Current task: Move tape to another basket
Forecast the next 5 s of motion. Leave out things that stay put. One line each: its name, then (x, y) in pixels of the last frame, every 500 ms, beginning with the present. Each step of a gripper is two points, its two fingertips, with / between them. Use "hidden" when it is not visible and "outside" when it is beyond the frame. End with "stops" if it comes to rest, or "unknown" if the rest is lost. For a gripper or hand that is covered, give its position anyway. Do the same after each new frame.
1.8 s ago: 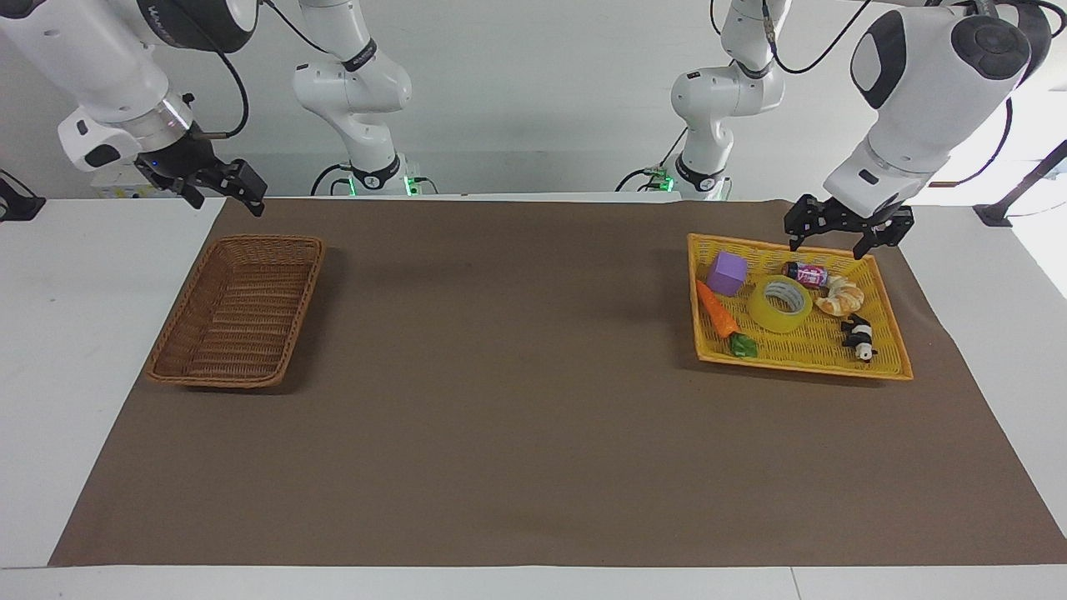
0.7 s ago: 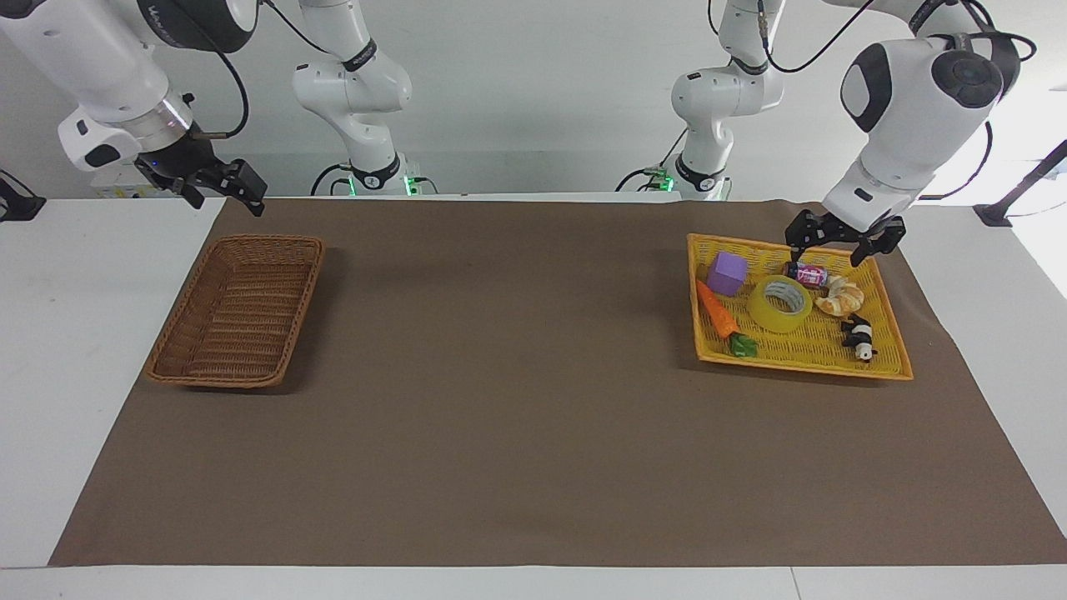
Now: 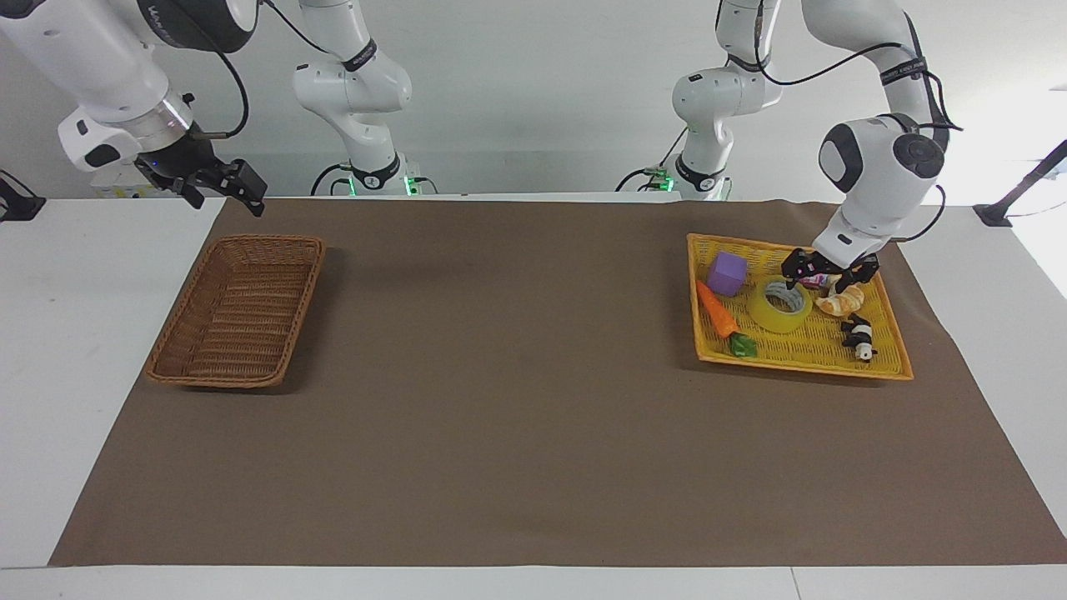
yellow tape roll: (779, 303) (779, 303) (779, 303) (779, 303) (779, 303) (779, 303) (782, 294) (710, 264) (564, 224) (547, 215) (535, 209)
robot's left gripper: (791, 287)/(837, 290) (788, 303)/(832, 305) (789, 305)/(820, 307) (784, 303)/(814, 305) (782, 303)/(808, 304) (780, 306)/(803, 307) (792, 307)/(803, 308) (729, 278)/(740, 279) (573, 239)/(583, 241) (552, 226)/(562, 229) (545, 226)/(555, 228)
robot's right gripper: (202, 203)/(258, 211) (202, 203)/(258, 211) (202, 203)/(258, 211) (202, 203)/(258, 211) (202, 203)/(258, 211) (202, 203)/(258, 211) (202, 203)/(258, 211) (202, 203)/(258, 211) (202, 203)/(258, 211) (202, 204)/(258, 210) (247, 222)/(299, 211)

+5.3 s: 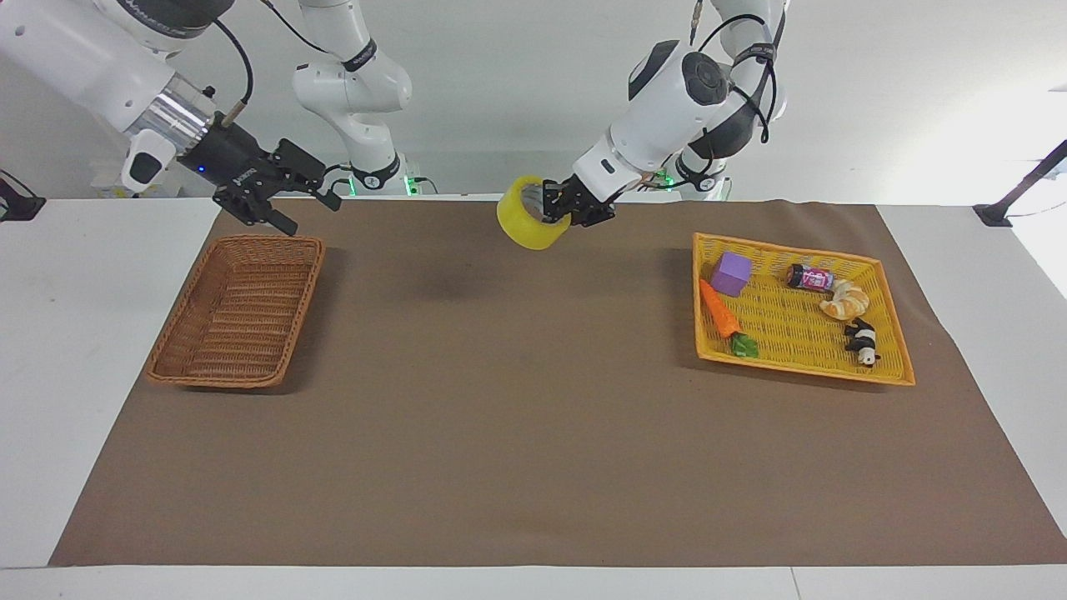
yellow tape roll: (533, 212) (533, 212) (533, 215) (533, 215) (533, 217) (533, 217) (533, 217) (533, 217) (531, 215) (516, 221) (374, 247)
robot's left gripper: (544, 228)/(555, 231) (544, 229)/(555, 232) (544, 231)/(554, 234) (544, 232)/(554, 234) (544, 232)/(554, 235) (544, 232)/(554, 235) (544, 232)/(554, 235) (543, 233)/(554, 236) (538, 230)/(559, 236) (625, 215)/(671, 221) (811, 238)/(865, 243)
robot's right gripper: (298, 230)/(339, 206) (347, 241)/(372, 212) (434, 266)/(462, 239) (458, 251)/(486, 222) (478, 235)/(507, 206) (488, 227)/(518, 198) (494, 227)/(524, 198) (504, 222)/(523, 204) (503, 220)/(521, 203) (487, 224)/(505, 208) (350, 248)/(365, 233)

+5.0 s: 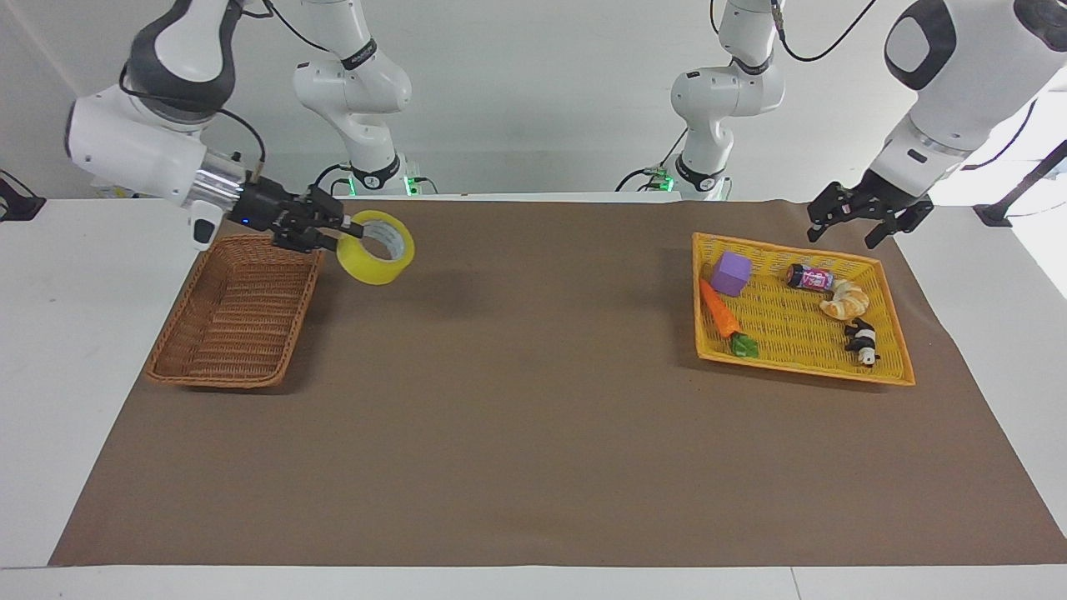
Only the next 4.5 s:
yellow tape roll: (375, 247) (255, 271) (249, 289) (250, 299) (239, 305) (235, 310) stops
robot's left gripper: (810, 238)/(864, 243) (835, 238)/(888, 242) (828, 238)/(881, 242) (832, 227)/(890, 231) (816, 239)/(875, 244) (814, 248)/(873, 254) (819, 247)/(878, 253) (824, 242)/(884, 247) stops
robot's right gripper: (351, 248)/(366, 233) (227, 272)/(240, 257) (223, 292)/(233, 277) (225, 303)/(237, 288) (212, 310)/(234, 287) (177, 305)/(212, 277) (144, 278)/(196, 254) (143, 195)/(201, 187) (149, 168)/(215, 165) (173, 176)/(237, 176)

